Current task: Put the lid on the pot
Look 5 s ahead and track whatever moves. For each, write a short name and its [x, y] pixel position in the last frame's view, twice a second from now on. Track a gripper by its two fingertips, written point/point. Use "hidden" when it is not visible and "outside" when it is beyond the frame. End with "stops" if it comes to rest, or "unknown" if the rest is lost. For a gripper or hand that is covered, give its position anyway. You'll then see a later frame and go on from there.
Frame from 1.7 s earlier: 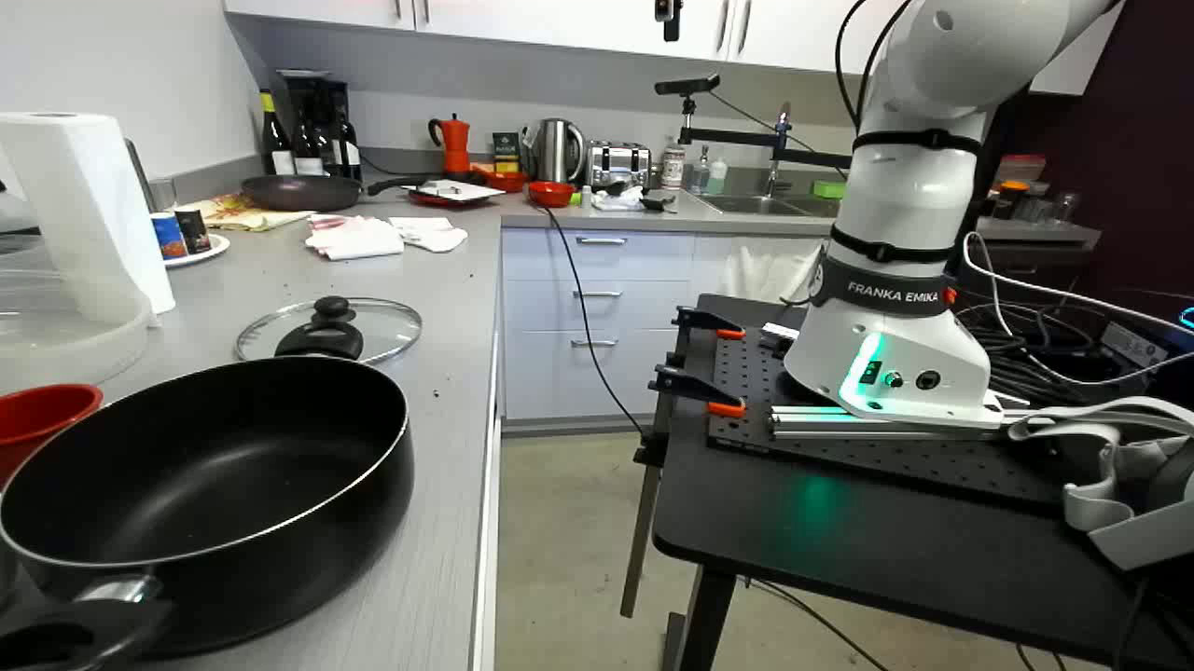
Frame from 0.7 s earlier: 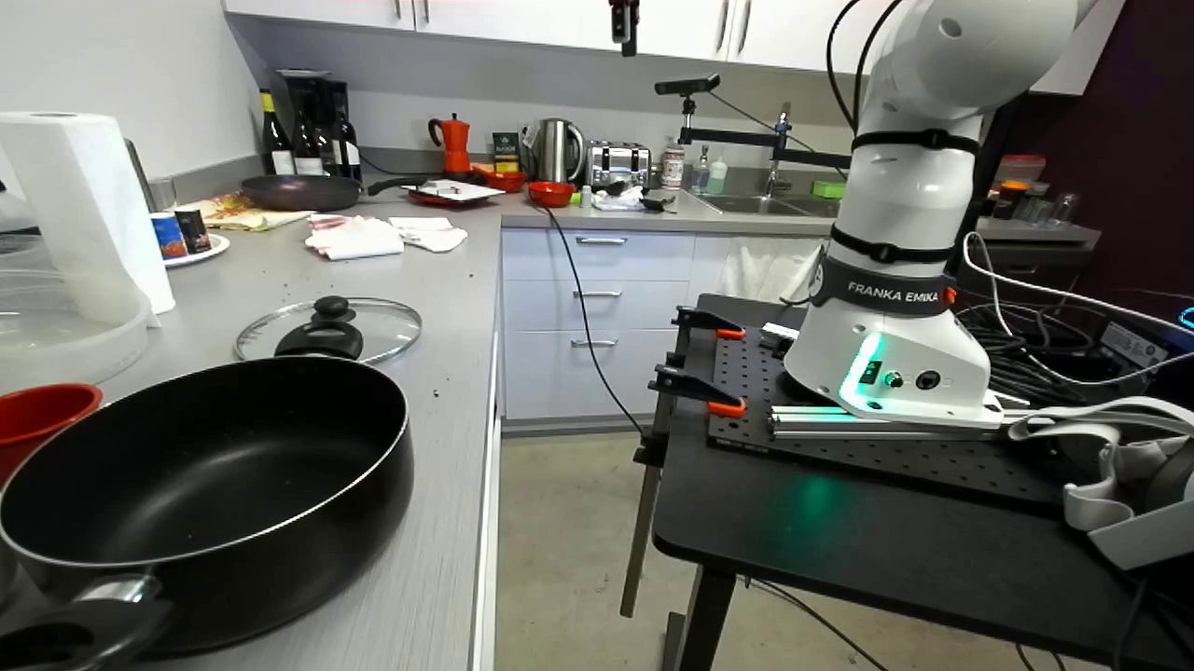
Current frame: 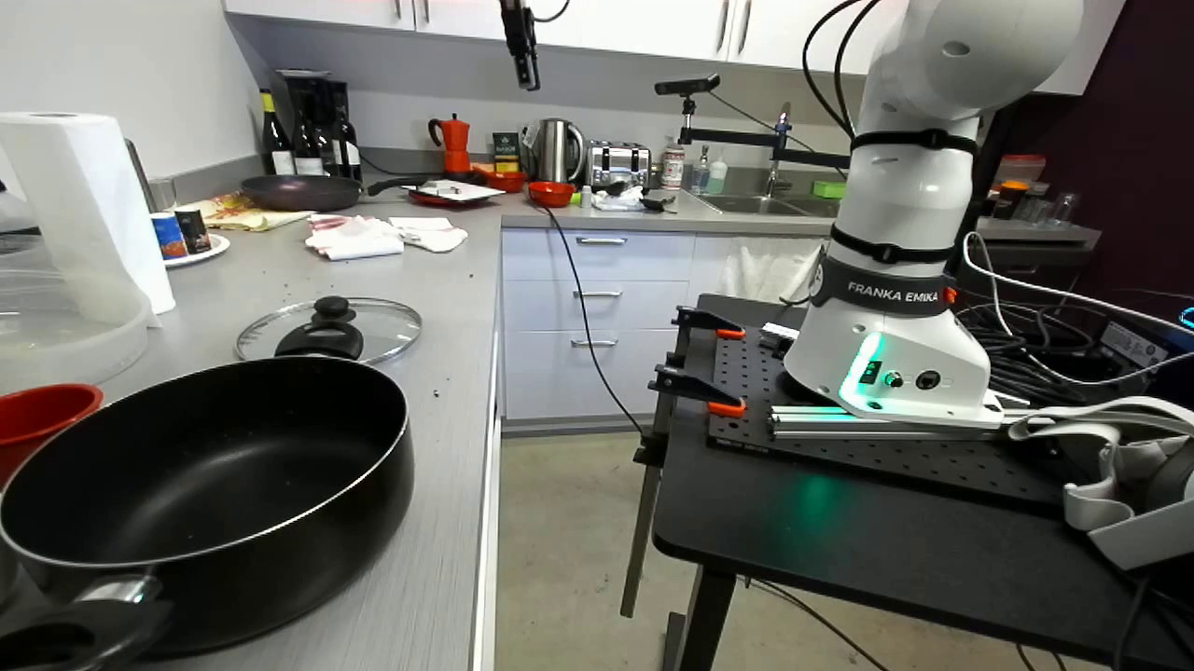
glass lid with black knob: [328, 330] [328, 330] [328, 330] [328, 330] [328, 330] [328, 330] [328, 330] [328, 330] [325, 326] [314, 309] [292, 254]
gripper: [533, 90]/[528, 90] [462, 116]/[456, 122] [404, 164]/[398, 176] [362, 211]/[357, 225] [346, 253]/[341, 268] [339, 277]/[336, 293] [337, 291]/[335, 308] [336, 303]/[335, 317] [333, 304]/[332, 313] [319, 282]/[319, 291] [285, 204]/[285, 213]

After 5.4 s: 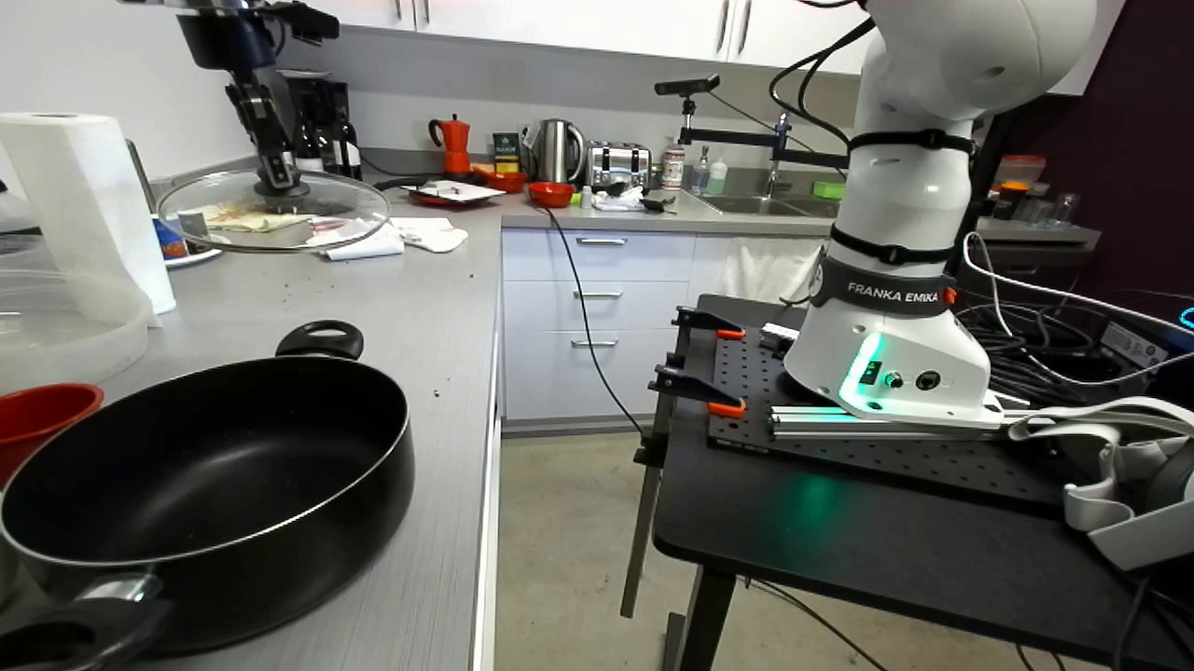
glass lid with black knob: [274, 209] [276, 240] [252, 296] [219, 352] [195, 407] [189, 421] [185, 429] [181, 436] [186, 428] [200, 417] [200, 422]
gripper: [277, 175]/[284, 185] [275, 201]/[291, 212] [248, 250]/[271, 262] [218, 300]/[248, 313] [193, 353]/[227, 368] [182, 364]/[216, 379] [181, 366]/[212, 383] [179, 370]/[207, 390] [181, 364]/[205, 386] [211, 349]/[234, 370] [205, 354]/[229, 375]

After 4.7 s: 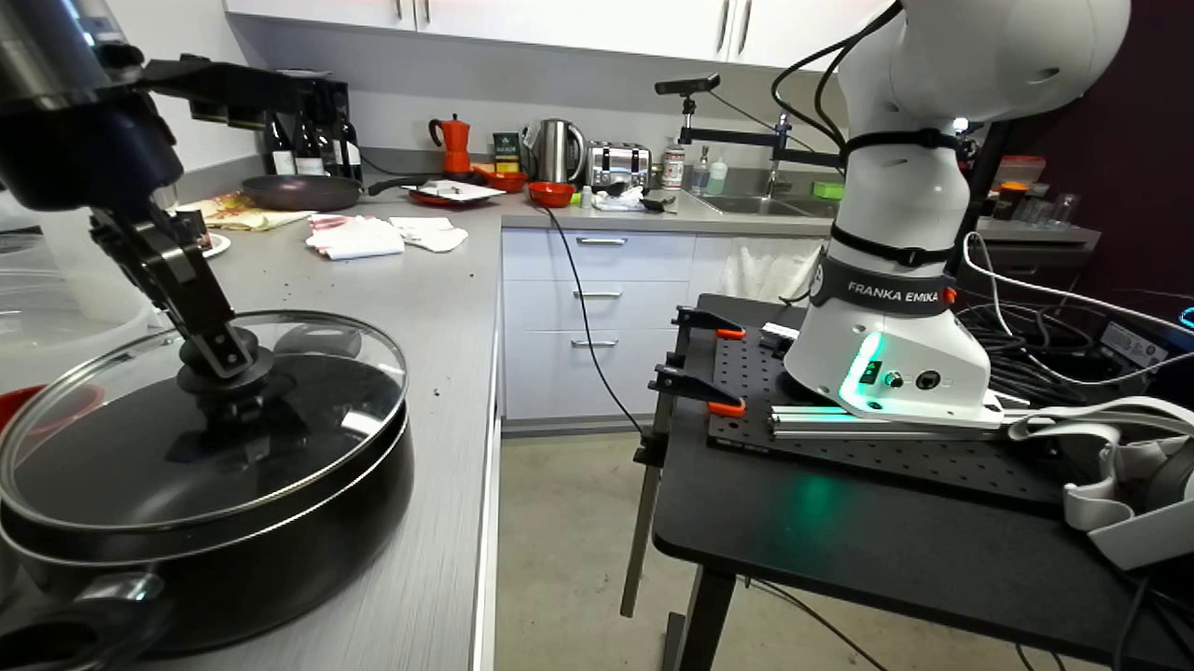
glass lid with black knob: [205, 414] [197, 425] [195, 424] [204, 422] [207, 433] [211, 444] [209, 448] stops
gripper: [210, 348]/[234, 369] [203, 357]/[227, 377] [200, 355]/[221, 374] [214, 355]/[236, 371] [224, 370]/[246, 386] [227, 378]/[249, 394] [222, 380]/[245, 397] stops

